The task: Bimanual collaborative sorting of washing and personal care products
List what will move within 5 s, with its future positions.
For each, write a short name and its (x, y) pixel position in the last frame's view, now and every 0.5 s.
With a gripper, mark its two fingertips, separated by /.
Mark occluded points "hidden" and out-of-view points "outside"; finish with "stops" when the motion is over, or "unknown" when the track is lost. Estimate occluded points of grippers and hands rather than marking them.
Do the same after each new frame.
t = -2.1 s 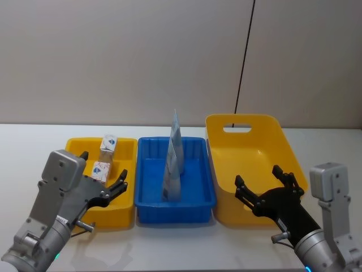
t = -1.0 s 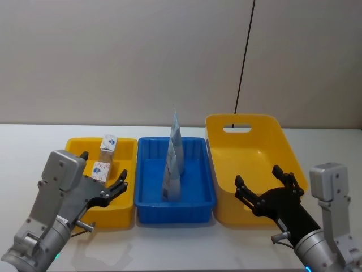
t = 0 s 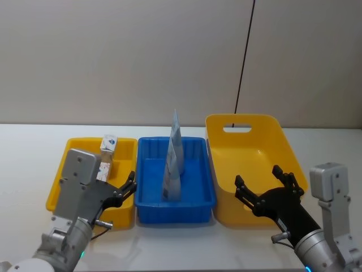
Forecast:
robot's left gripper: (94, 162)/(131, 175) (89, 167)/(126, 177) (91, 171)/(127, 182) (88, 177)/(123, 188) (86, 179)/(120, 190) (83, 179)/(117, 189) (78, 179)/(112, 188) (80, 179)/(112, 187) (78, 176)/(111, 184) (83, 178)/(107, 184) (90, 180)/(104, 184)

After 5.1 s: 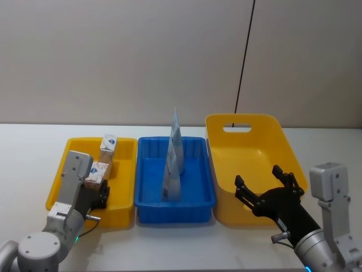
pink floral soap box: (96, 181) (95, 169) (88, 146) (96, 142) (112, 152) (127, 169) (148, 199) (168, 211) (176, 212) (179, 211) (182, 218)
robot's left gripper: (90, 180)/(104, 183) (87, 168)/(101, 172) (79, 145)/(94, 151) (89, 137)/(103, 146) (105, 141)/(118, 153) (120, 157)/(130, 172) (143, 186)/(150, 204) (165, 199)/(172, 217) (171, 198)/(178, 216) (173, 197)/(180, 216) (178, 202)/(184, 221)

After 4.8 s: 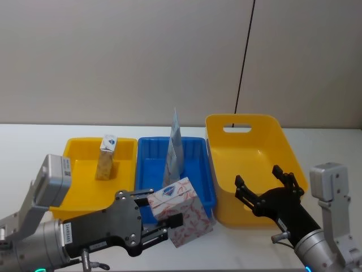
pink floral soap box: (180, 211) (184, 228) (177, 235) (173, 236) stops
robot's left gripper: (174, 198)/(181, 216) (180, 212)/(184, 233) (175, 220)/(177, 242) (170, 221)/(173, 242) stops
robot's right gripper: (237, 177)/(274, 166) (237, 177)/(274, 166) (237, 177)/(274, 166) (237, 177)/(274, 166) (236, 174)/(272, 161) (229, 169)/(262, 150) (220, 173)/(246, 148) (214, 186)/(232, 153) (215, 205)/(221, 166) (227, 228)/(219, 184) (237, 252)/(218, 204)

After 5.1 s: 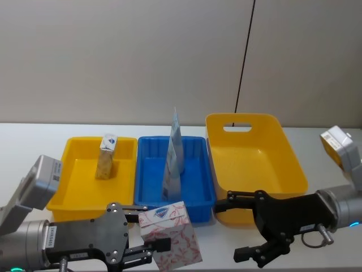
pink floral soap box: (170, 236) (170, 236) (170, 236) (170, 236) (170, 236) (170, 235) (167, 229) (170, 225) (186, 230) (204, 226) (228, 205)
robot's left gripper: (168, 221)/(170, 242) (168, 221)/(170, 242) (168, 221)/(170, 242) (168, 221)/(170, 242) (168, 221)/(170, 242) (168, 220)/(170, 241) (168, 217)/(171, 246) (166, 208)/(172, 258) stops
robot's right gripper: (236, 254)/(216, 206) (221, 258)/(202, 210) (208, 260)/(191, 212) (193, 263)/(178, 215) (181, 266)/(168, 218) (170, 256)/(163, 225) (166, 246)/(163, 228) (170, 243)/(167, 225) (185, 247)/(182, 229) (204, 242)/(201, 224) (226, 222)/(224, 205)

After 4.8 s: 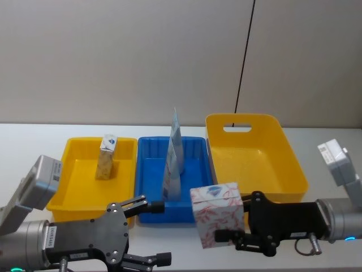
pink floral soap box: (218, 215) (243, 192) (259, 167) (263, 149) (253, 134) (247, 125) (245, 119) (245, 119) (245, 121) (237, 146) (217, 143)
robot's right gripper: (216, 231)/(213, 213) (239, 206)/(239, 190) (256, 177)/(259, 165) (258, 159)/(264, 149) (246, 142)/(255, 134) (241, 133)/(251, 126) (240, 126)/(249, 120) (241, 126)/(250, 120) (242, 128)/(251, 123) (239, 128)/(255, 120) (237, 125)/(264, 112)

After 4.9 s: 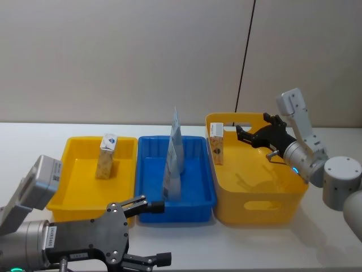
robot's right gripper: (238, 126)/(264, 114) (229, 122)/(256, 108) (211, 133)/(237, 115) (195, 155)/(221, 133) (188, 166)/(216, 146) (176, 175)/(206, 158) (168, 177)/(197, 162) (164, 173)/(193, 158) (157, 169)/(186, 155) (156, 166)/(182, 153) (163, 160)/(177, 154)

